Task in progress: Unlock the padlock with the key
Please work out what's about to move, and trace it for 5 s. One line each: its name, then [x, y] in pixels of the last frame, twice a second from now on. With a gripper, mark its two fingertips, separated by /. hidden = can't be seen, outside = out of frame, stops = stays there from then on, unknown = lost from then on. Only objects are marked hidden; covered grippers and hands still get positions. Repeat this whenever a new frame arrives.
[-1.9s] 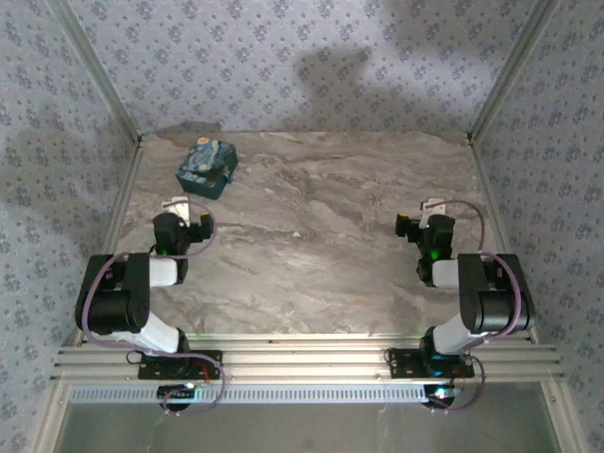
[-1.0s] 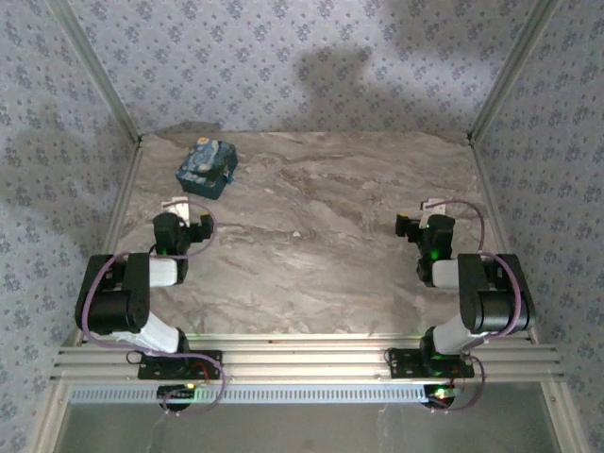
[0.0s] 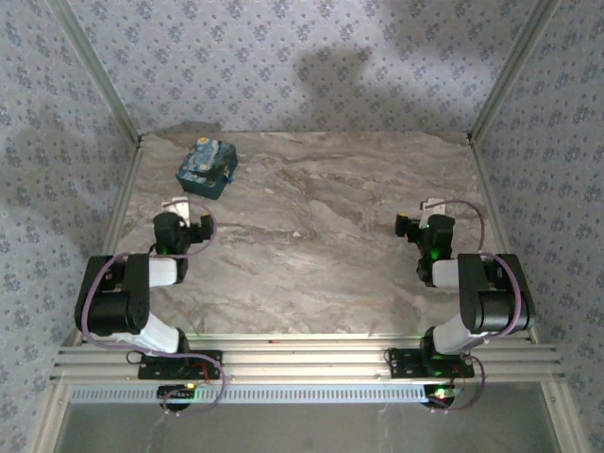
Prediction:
blue Starry Night tin box: [207, 168] [207, 168] [207, 168] [222, 170] [262, 193] [266, 205] [265, 207] [266, 211] [269, 213] [276, 209] [282, 205]
robot's left gripper: [173, 217]/[204, 214] [149, 179]/[181, 168] [167, 147]/[191, 139] [204, 161]/[220, 157] [258, 188]/[273, 190] [239, 201]/[258, 201] [244, 255]/[260, 252] [250, 251]/[265, 248] [234, 242]/[248, 235] [227, 212]/[242, 204] [255, 221]/[269, 212]
robot's right gripper: [405, 214]/[437, 217] [407, 175]/[441, 182] [343, 197]/[376, 197] [334, 205]/[367, 206] [343, 206]/[377, 209] [319, 184]/[352, 186] [272, 150]/[299, 150] [268, 171]/[293, 172] [288, 194]/[312, 193] [313, 201]/[341, 203] [304, 186]/[330, 189]

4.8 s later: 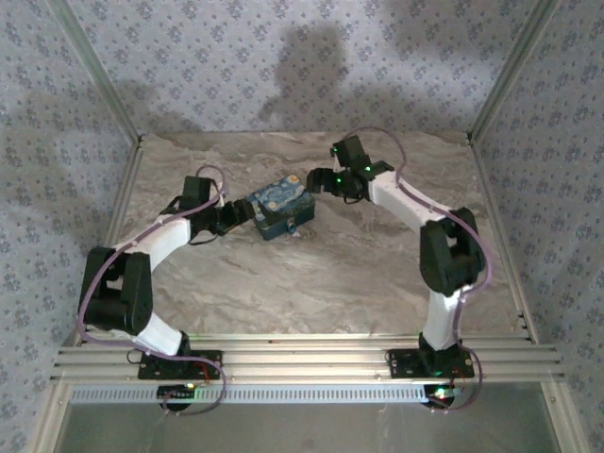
blue Starry Night tin box: [280, 207] [285, 202] [286, 195] [281, 186] stops
robot's left gripper: [240, 223]/[254, 213] [261, 214]/[275, 206] [256, 196]/[269, 188] [254, 181]/[266, 173] [237, 173]/[251, 164] [265, 236]/[283, 233] [285, 250]/[304, 250] [291, 245]/[310, 244] [282, 252]/[300, 252] [270, 263]/[289, 261] [274, 250]/[290, 244]
robot's right gripper: [312, 185]/[338, 188] [304, 196]/[325, 200] [300, 195]/[318, 199] [292, 187]/[311, 192] [302, 184]/[324, 189] [372, 196]/[390, 199] [364, 188]/[378, 188] [369, 201]/[381, 200] [375, 201]/[375, 201] [352, 242]/[352, 242] [333, 224]/[333, 224]

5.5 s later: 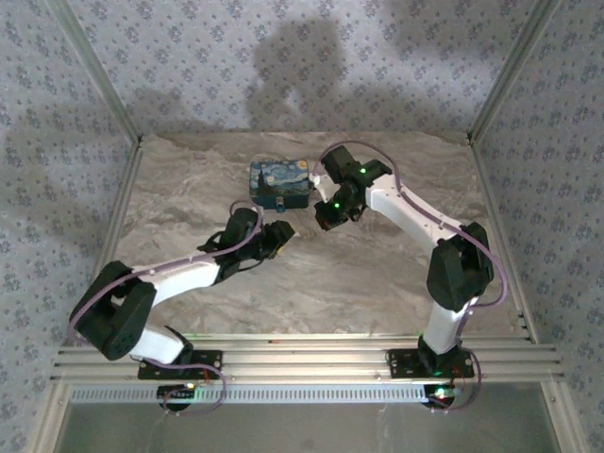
robot's left gripper: [287, 240]/[294, 231] [301, 239]/[306, 224] [305, 235]/[308, 217] [313, 230]/[313, 215] [315, 224]/[315, 223] [308, 216]/[309, 215] [314, 211]/[315, 211] [313, 210]/[314, 209] [314, 206]/[315, 206] [313, 207]/[314, 207] [310, 215]/[313, 213]
robot's right gripper: [322, 224]/[322, 224] [316, 227]/[316, 227] [310, 230]/[310, 230] [309, 231]/[309, 231] [312, 236]/[312, 236] [324, 226]/[334, 224] [330, 229]/[338, 229] [307, 229]/[315, 228] [301, 223]/[308, 223] [303, 223]/[303, 223] [314, 228]/[314, 228]

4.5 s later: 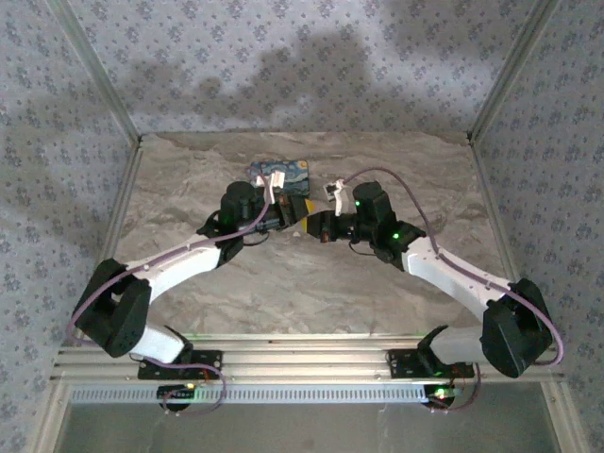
small silver keys on a ring: [301, 226] [310, 222] [313, 222] [312, 223] [306, 221] [294, 218] [297, 232] [299, 236] [294, 240] [294, 234] [295, 231]
robot's left gripper: [313, 207]/[314, 207] [310, 215]/[314, 213] [307, 214]/[310, 212] [309, 214]/[309, 214] [307, 218]/[308, 218] [294, 209]/[294, 210] [297, 223]/[298, 224] [300, 228]/[300, 228] [300, 227]/[300, 227] [290, 211]/[294, 216] [297, 218]/[299, 220]
robot's right gripper: [303, 223]/[303, 223] [314, 228]/[314, 228] [315, 228]/[315, 228] [314, 229]/[314, 229] [314, 237]/[322, 231] [331, 238]/[339, 228] [314, 245]/[319, 235] [302, 244]/[306, 235] [299, 239]/[299, 239] [298, 232]/[298, 232] [300, 226]/[300, 226]

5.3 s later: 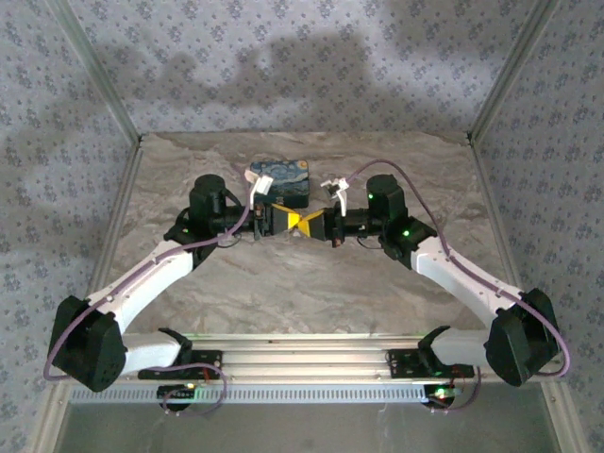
small silver keys on a ring: [296, 229] [300, 228] [303, 232] [305, 240] [303, 242] [299, 240] [290, 228] [306, 224] stops
robot's left gripper: [298, 217]/[299, 218] [296, 221]/[297, 221] [301, 224]/[301, 224] [305, 234]/[305, 234] [303, 235]/[303, 235] [301, 235]/[302, 235] [278, 217]/[286, 221] [300, 207]/[303, 212] [306, 211]/[307, 216] stops
robot's right gripper: [299, 226]/[299, 226] [304, 225]/[307, 222] [316, 217]/[321, 212] [306, 224]/[311, 220] [302, 226]/[305, 224] [302, 227]/[302, 227] [313, 210]/[313, 210] [310, 203]/[310, 203] stops

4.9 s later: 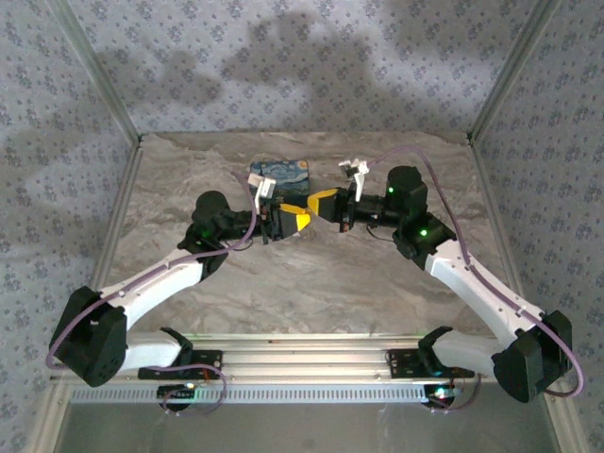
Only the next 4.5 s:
blue Starry Night tin box: [279, 184] [279, 184] [279, 184] [279, 184] [282, 186] [294, 195] [300, 203] [306, 211] [310, 215] [310, 215]
small silver keys on a ring: [309, 226] [309, 226] [269, 212] [234, 198] [236, 189] [261, 200] [261, 221] [262, 242] [266, 260] [274, 271]
robot's left gripper: [308, 215]/[309, 218] [308, 218]/[308, 218] [279, 213]/[280, 213] [230, 196]/[230, 196] [235, 182]/[236, 182] [266, 199]/[267, 199] [274, 220]/[274, 220] [263, 233]/[264, 233] [268, 263]/[268, 263] [274, 268]/[274, 269]
robot's right gripper: [309, 201]/[309, 201] [308, 203]/[308, 202] [306, 201]/[313, 197] [309, 166]/[324, 170] [305, 174]/[317, 178] [319, 196]/[328, 199] [338, 221]/[353, 225] [339, 253]/[355, 255] [317, 259]/[333, 261] [301, 240]/[315, 242]

